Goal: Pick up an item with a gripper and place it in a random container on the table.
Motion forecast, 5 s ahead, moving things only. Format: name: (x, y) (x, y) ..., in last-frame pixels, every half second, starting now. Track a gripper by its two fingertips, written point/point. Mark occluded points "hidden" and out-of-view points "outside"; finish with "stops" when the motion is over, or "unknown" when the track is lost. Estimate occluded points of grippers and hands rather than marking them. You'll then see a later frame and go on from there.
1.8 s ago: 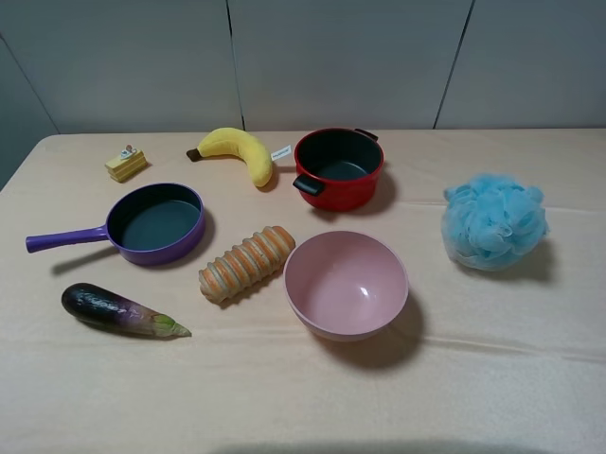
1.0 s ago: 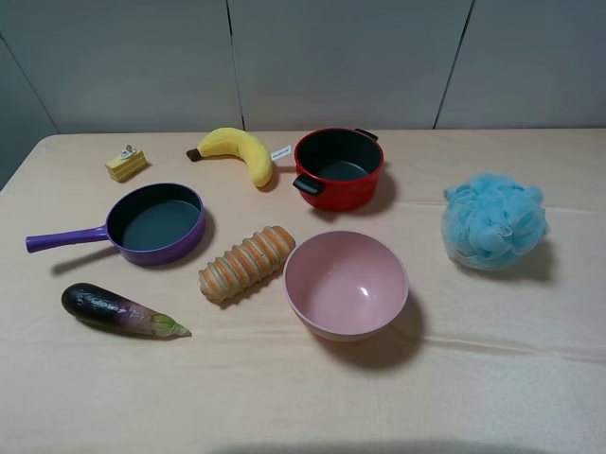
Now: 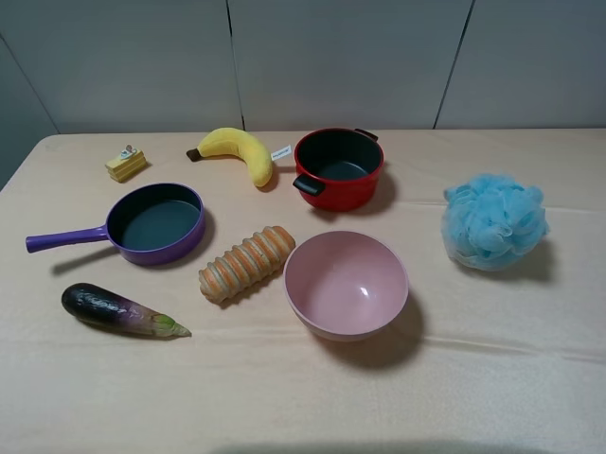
black robot gripper: outside outside outside outside outside outside (446, 62)/(528, 45) (352, 51)/(420, 31) (300, 58)/(359, 37) (266, 79)/(318, 57) (251, 104)/(300, 82)

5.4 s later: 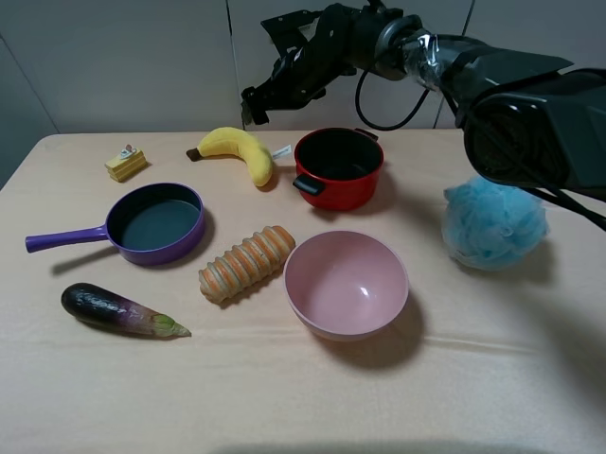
yellow plush banana: (239, 151) (239, 151) (239, 151) (239, 151) (238, 150) (234, 143) (227, 129) (224, 110) (232, 90) (255, 83) (297, 99)
black robot gripper: (245, 122)/(292, 102) (235, 145)/(280, 128) (236, 166)/(279, 148) (234, 169)/(276, 151) (245, 168)/(269, 154) (248, 161)/(263, 150) (242, 146)/(257, 135) (242, 126)/(257, 115) (252, 105)/(267, 93) (276, 97)/(290, 84) (319, 112)/(334, 97)

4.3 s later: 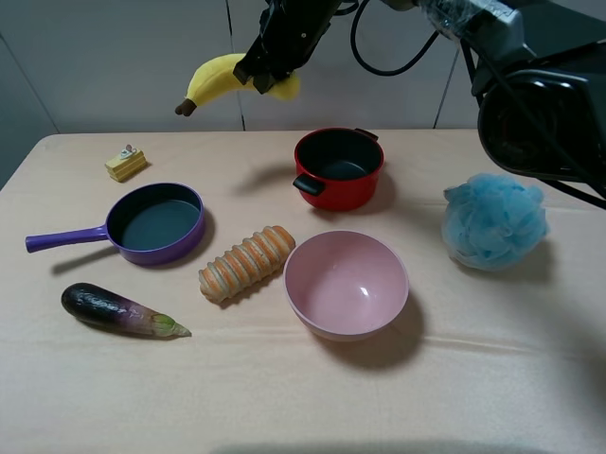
yellow plush banana: (240, 78) (282, 93) (324, 109) (359, 150) (382, 195) (378, 221) (372, 245) (367, 267) stops
black robot gripper: (260, 92)/(275, 79) (303, 107)/(318, 92) (346, 122)/(362, 105) (383, 167)/(399, 147) (411, 223)/(427, 200) (404, 248)/(421, 226) (394, 271)/(411, 250) (385, 291)/(403, 270) (382, 289)/(403, 269) (381, 298)/(405, 256) (380, 300)/(404, 251)

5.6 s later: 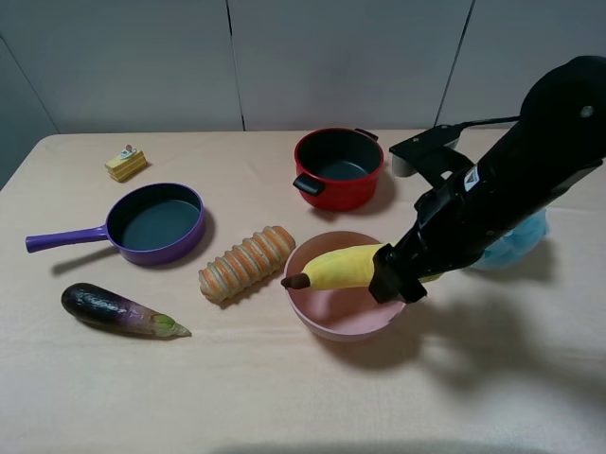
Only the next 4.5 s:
black robot gripper: (379, 299)/(403, 250) (404, 270)/(436, 221) (454, 241)/(521, 174) outside outside outside outside outside outside outside

